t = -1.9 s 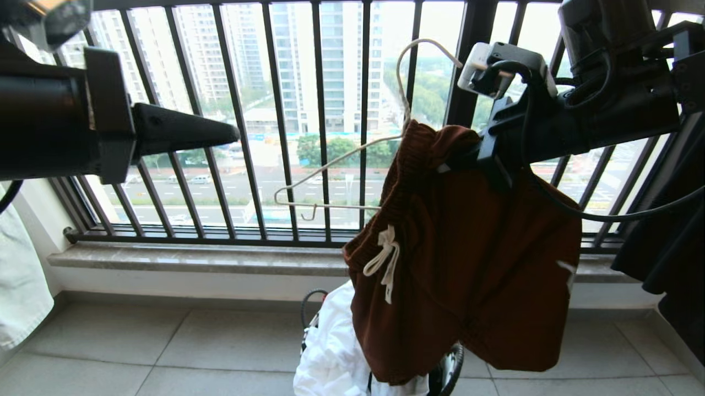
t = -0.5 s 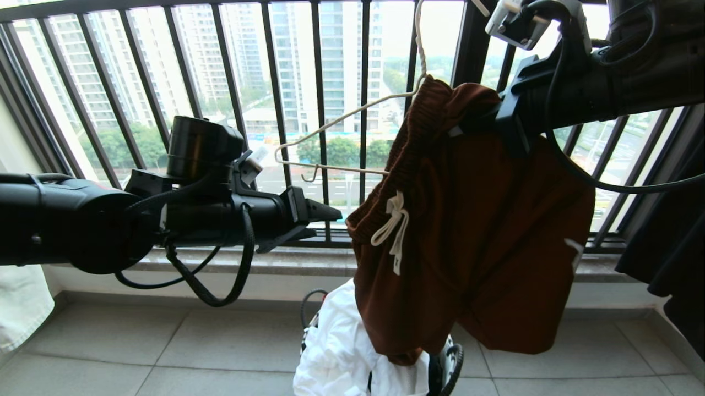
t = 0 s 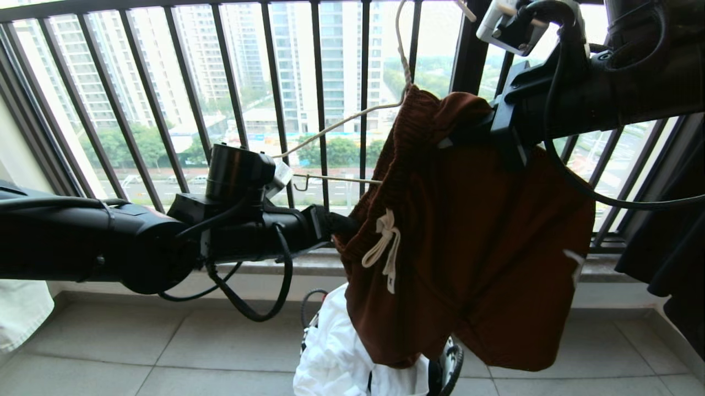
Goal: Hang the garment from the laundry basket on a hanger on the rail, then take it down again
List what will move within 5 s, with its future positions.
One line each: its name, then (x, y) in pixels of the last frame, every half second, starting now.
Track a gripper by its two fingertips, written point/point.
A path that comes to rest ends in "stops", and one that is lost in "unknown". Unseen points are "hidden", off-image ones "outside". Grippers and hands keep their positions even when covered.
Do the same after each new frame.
brown drawstring shorts: (465, 233) (471, 231) (471, 231) (476, 243) (480, 251) (468, 273) (435, 282) (414, 280) (400, 271) (381, 245) (376, 235)
white wire hanger: (408, 132) (408, 126) (408, 126) (424, 144) (435, 157) (430, 192) (400, 213) (386, 214) (399, 202) (398, 195) (394, 195)
robot's left gripper: (323, 240)/(360, 222) (322, 251)/(362, 234) (335, 245)/(345, 242) (325, 232)/(328, 231) (312, 227)/(315, 226) (297, 212)/(300, 211) (292, 208)/(295, 207) (285, 193)/(288, 192) (259, 165)/(262, 164) (254, 127)/(257, 126) (258, 113)/(261, 112)
robot's right gripper: (439, 139)/(441, 135) (441, 134)/(443, 130) (443, 135)/(445, 131) (461, 143)/(463, 139) (471, 147)/(473, 143) (472, 182)/(473, 178) (436, 203)/(438, 200) (419, 204)/(420, 201) (434, 200)/(436, 197) (432, 197)/(434, 194) (427, 198)/(428, 195)

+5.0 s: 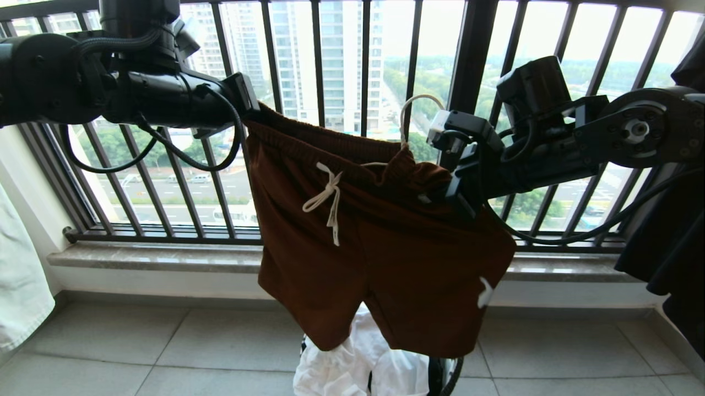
brown drawstring shorts: (376, 235) (383, 249) (372, 251) (367, 246) (374, 244) (364, 240) (354, 236) (347, 233) (345, 233) (332, 223) (327, 228)
white wire hanger: (394, 195) (385, 189) (372, 177) (368, 173) (369, 173) (360, 169) (350, 161) (343, 162) (348, 157) (338, 154) (337, 156)
robot's left gripper: (258, 113)/(261, 112) (315, 123)/(319, 122) (347, 126)/(351, 125) (342, 95)/(346, 93) (325, 86)/(329, 85) (294, 68)/(299, 67) (287, 65)/(292, 65) (301, 66)/(305, 66) (316, 77)/(321, 77) (336, 76)/(340, 75) (349, 84)/(353, 83)
robot's right gripper: (427, 198)/(428, 195) (409, 193)/(411, 190) (392, 177)/(394, 176) (384, 175)/(387, 174) (387, 177)/(389, 175) (378, 180)/(380, 178) (367, 172)/(369, 170) (356, 178)/(358, 176) (362, 163)/(364, 162) stops

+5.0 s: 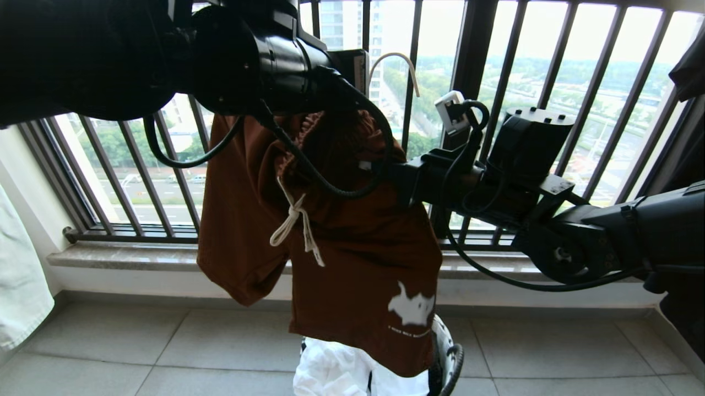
brown drawstring shorts: (327, 228) (330, 224) (333, 220) (365, 233) (365, 234) (365, 233) (368, 244) (367, 256) (363, 267) stops
white wire hanger: (337, 156) (339, 155) (340, 154) (354, 158) (355, 156) (352, 155) (353, 166) (354, 180) (349, 192) stops
robot's left gripper: (349, 84)/(353, 83) (333, 81)/(358, 80) (301, 74)/(358, 72) (267, 79)/(341, 76) (200, 76)/(265, 76) (187, 93)/(190, 93) (150, 105)/(152, 106) (165, 139)/(166, 140) (200, 142)/(201, 145) (234, 141)/(241, 175) (256, 133)/(262, 179)
robot's right gripper: (362, 162)/(364, 161) (363, 161)/(365, 160) (364, 160)/(366, 159) (366, 158)/(368, 157) (370, 153)/(372, 152) (369, 152)/(372, 152) (375, 166)/(376, 165) (380, 177)/(380, 176) (378, 188)/(378, 186) stops

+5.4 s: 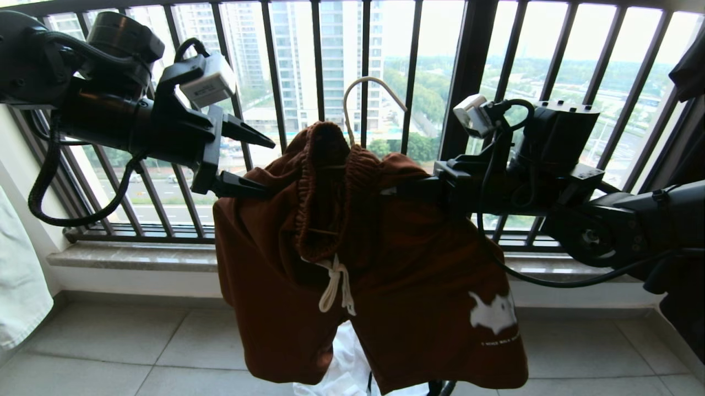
brown drawstring shorts: (365, 268) (381, 279) (393, 289) (385, 292) (383, 293) (384, 295) (384, 296) stops
white wire hanger: (349, 191) (352, 232) (355, 267) hidden hidden hidden hidden hidden hidden hidden (366, 343)
robot's left gripper: (274, 142)/(278, 191) (297, 161)/(300, 209) (301, 172)/(303, 205) (305, 191)/(305, 192) (308, 192)/(309, 193) (308, 211)/(308, 212) (316, 232)/(317, 233) (319, 246)/(320, 247) (331, 278)/(332, 278) (332, 305)/(332, 306) (337, 336)/(338, 337)
robot's right gripper: (379, 186)/(379, 185) (379, 186)/(379, 185) (380, 185)/(380, 184) (379, 184)/(379, 183) (379, 186)/(379, 185) (378, 189)/(378, 188) (376, 194)/(376, 193) (375, 194)/(375, 193) (376, 194)/(376, 193) (376, 197)/(376, 196) (378, 202)/(378, 200)

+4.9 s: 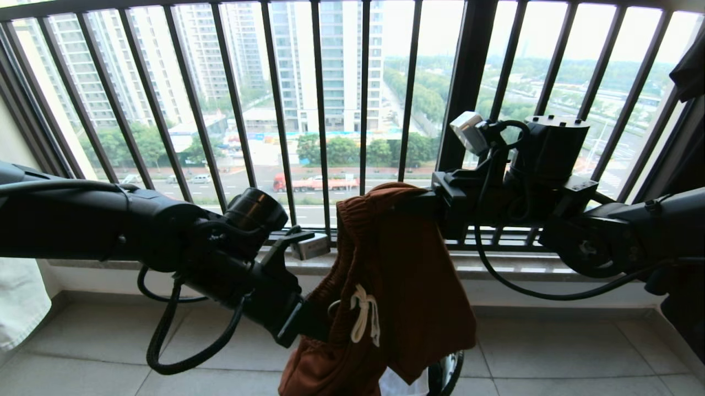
robot's left gripper: (334, 335)/(335, 336) (339, 318)/(341, 319) (335, 307)/(336, 308) (325, 299)/(327, 300) (314, 287)/(340, 304) (316, 282)/(354, 305) (324, 284)/(365, 311) (322, 276)/(368, 302) (327, 278)/(375, 303) (334, 283)/(384, 308) (342, 283)/(390, 306)
robot's right gripper: (378, 202)/(378, 200) (379, 201)/(379, 199) (380, 199)/(380, 198) (381, 198)/(381, 197) (381, 198)/(381, 196) (381, 197)/(381, 196) (382, 196)/(382, 194) (385, 188)/(385, 187) stops

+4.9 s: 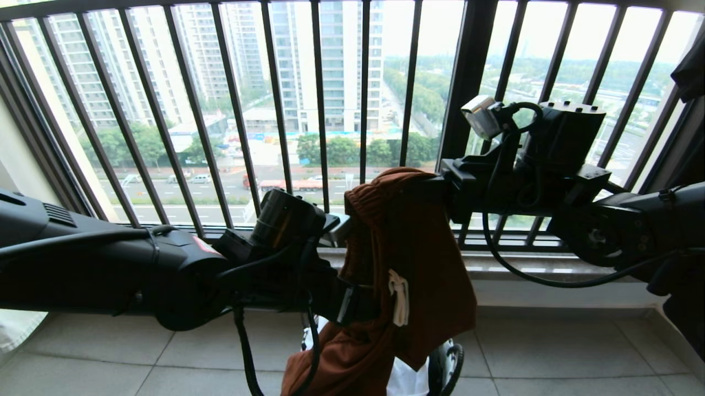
brown drawstring shorts: (389, 290) (388, 289) (383, 291) (378, 293) (373, 294) (371, 295) (368, 296) (363, 298) (349, 301) (337, 302) (332, 301)
white wire hanger: hidden hidden hidden hidden hidden hidden hidden (352, 308) (337, 298) (324, 292) (318, 290)
robot's left gripper: (341, 284)/(390, 308) (337, 282)/(384, 302) (343, 285)/(371, 297) (354, 289)/(356, 290) (342, 283)/(344, 284) (333, 276)/(335, 277) (324, 286)/(327, 287) (322, 266)/(325, 267) (303, 248)/(306, 249) (288, 235)/(291, 236) (286, 238)/(289, 239)

